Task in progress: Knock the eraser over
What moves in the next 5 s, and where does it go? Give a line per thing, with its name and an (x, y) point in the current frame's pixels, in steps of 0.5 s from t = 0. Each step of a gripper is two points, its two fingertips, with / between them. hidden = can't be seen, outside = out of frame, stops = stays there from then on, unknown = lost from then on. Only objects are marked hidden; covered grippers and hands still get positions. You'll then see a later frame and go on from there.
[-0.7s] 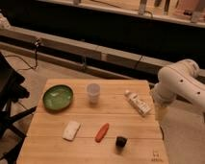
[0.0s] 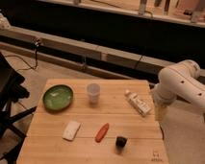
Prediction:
robot's right gripper: (158, 119)/(151, 95) (158, 119)/(151, 95) (157, 119)/(151, 99) (155, 116)/(152, 105) (149, 116)/(149, 113) (146, 121)/(145, 120) (143, 125)/(143, 123) (142, 129)/(142, 127) (141, 131)/(141, 129) (140, 132)/(139, 130) (138, 133)/(137, 132)

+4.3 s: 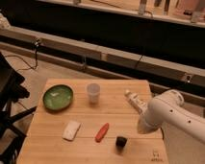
robot's right gripper: (140, 132)/(140, 130) (138, 133)/(138, 131) (136, 133)/(136, 132) (135, 134)/(134, 132) (133, 134)/(132, 133) (131, 134)/(131, 133) (131, 135)/(130, 133) (130, 135)/(130, 133) (130, 135)/(130, 133) stops

